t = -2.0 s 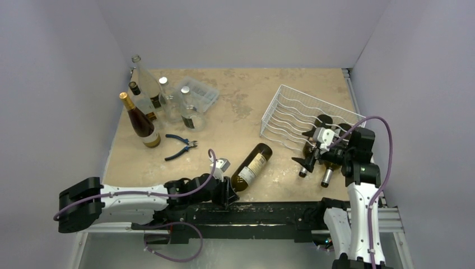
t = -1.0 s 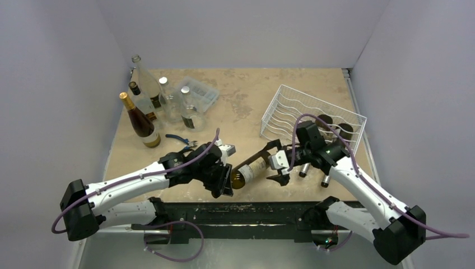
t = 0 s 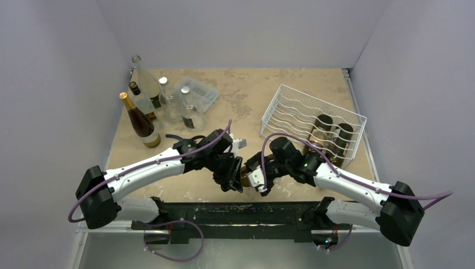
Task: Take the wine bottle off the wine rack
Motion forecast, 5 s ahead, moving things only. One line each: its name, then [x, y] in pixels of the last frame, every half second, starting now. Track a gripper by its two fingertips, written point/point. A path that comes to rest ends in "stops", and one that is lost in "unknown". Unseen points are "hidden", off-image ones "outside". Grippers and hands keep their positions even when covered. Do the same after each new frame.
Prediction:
green wine bottle with white label: [254, 172] [255, 172] [255, 173] [257, 173] [260, 170] [262, 168] [262, 167] [261, 168] [254, 169] [234, 148] [223, 129]
robot's left gripper: [238, 190]/[242, 191] [238, 188]/[245, 189] [235, 182]/[246, 186] [224, 160]/[234, 174] [229, 150]/[236, 173] [248, 152]/[256, 176] [249, 150]/[257, 166] [252, 154]/[254, 159] [251, 154]/[254, 159] [232, 126]/[236, 130] [222, 104]/[227, 107]
robot's right gripper: [252, 184]/[244, 165] [252, 185]/[245, 168] [252, 186]/[245, 169] [254, 184]/[248, 166] [255, 179]/[251, 161] [255, 179]/[251, 160] [255, 179]/[251, 160] [255, 177]/[251, 158] [256, 176]/[251, 152] [265, 169]/[263, 143] [267, 165]/[266, 139]

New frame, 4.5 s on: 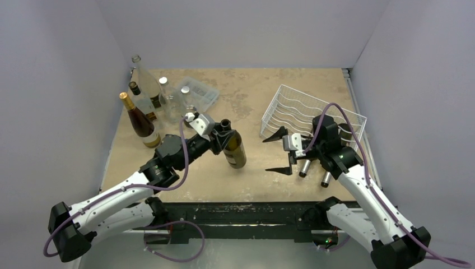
green wine bottle with white label: [233, 146] [223, 127] [218, 108] [218, 104] [215, 101] [215, 102] stops
robot's left gripper: [231, 125]/[235, 129] [222, 103]/[227, 106] [217, 83]/[222, 85] [218, 78]/[222, 80] [216, 76]/[220, 78] [214, 74]/[222, 77] [201, 65]/[222, 73] [200, 88]/[218, 97] [214, 119]/[226, 125] [240, 150]/[251, 159] [264, 160]/[276, 166]
robot's right gripper: [265, 169]/[263, 143] [267, 165]/[266, 139] [268, 165]/[267, 139] [268, 165]/[267, 139] [268, 165]/[267, 139] [267, 165]/[267, 140] [269, 163]/[269, 138] [278, 160]/[280, 136] [293, 149]/[302, 127] [300, 141]/[316, 124] [305, 133]/[324, 120]

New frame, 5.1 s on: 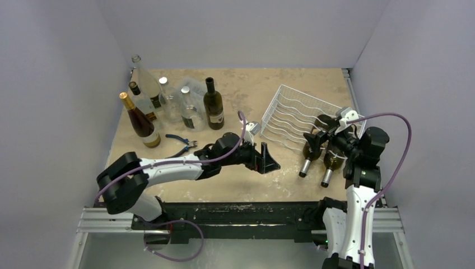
silver-necked wine bottle with brown label: [315, 143] [315, 143] [315, 143] [315, 143] [315, 143] [315, 143] [315, 143] [314, 144] [313, 146] [311, 148] [308, 151]
robot's left gripper: [267, 161]/[280, 167] [282, 165]/[296, 167] [291, 165]/[304, 164] [299, 165]/[310, 163] [304, 166]/[312, 164] [308, 168]/[314, 166] [311, 168]/[314, 167] [309, 168]/[312, 167] [305, 169]/[308, 168] [300, 170]/[303, 170] [296, 171]/[299, 171]

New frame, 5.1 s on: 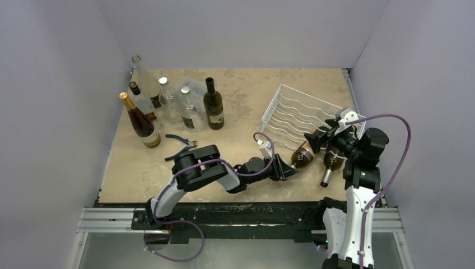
silver-necked wine bottle with brown label: [307, 152] [303, 155] [299, 159] [296, 161] [293, 164] [290, 166] [286, 167] [283, 167] stops
robot's left gripper: [295, 172]/[297, 172] [288, 174]/[291, 174] [282, 177]/[285, 177] [277, 179]/[280, 180] [274, 180]/[276, 181] [269, 182]/[272, 182] [265, 181]/[268, 182] stops
robot's right gripper: [306, 133]/[325, 120] [306, 133]/[325, 120] [307, 132]/[326, 121] [307, 133]/[326, 120] [306, 134]/[325, 122] [305, 135]/[324, 122] [303, 139]/[320, 125] [292, 153]/[304, 135] [285, 165]/[292, 143] [285, 175]/[284, 151] [283, 182]/[277, 160]

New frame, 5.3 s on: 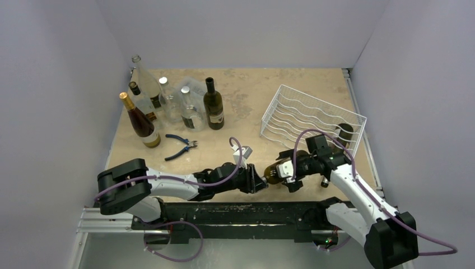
robot's left gripper: [264, 185]/[267, 186] [264, 185]/[268, 186] [265, 185]/[268, 186] [262, 184]/[273, 186] [252, 179]/[263, 182] [240, 172]/[251, 178] [232, 168]/[240, 183] [244, 171]/[253, 192] [257, 167]/[265, 190] [259, 163]/[267, 182] [261, 163]/[267, 175]

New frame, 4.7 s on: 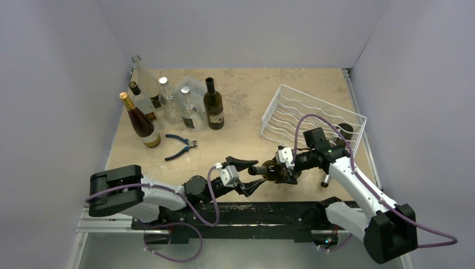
silver-necked wine bottle with brown label: [277, 172] [277, 172] [277, 172] [277, 172] [277, 172] [274, 172] [264, 170] [242, 162] [218, 150] [210, 140] [208, 132]
robot's left gripper: [259, 164]/[266, 178] [262, 164]/[266, 174] [262, 166]/[266, 173] [262, 165]/[267, 174] [263, 167]/[266, 172] [260, 166]/[263, 171] [252, 165]/[255, 170] [227, 156]/[232, 160] [207, 143]/[212, 145] [200, 127]/[206, 129] [200, 115]/[206, 116]
robot's right gripper: [274, 181]/[271, 163] [275, 181]/[271, 162] [275, 182]/[271, 163] [275, 182]/[271, 163] [275, 182]/[271, 163] [273, 182]/[270, 164] [277, 179]/[274, 156] [281, 172]/[282, 148] stops

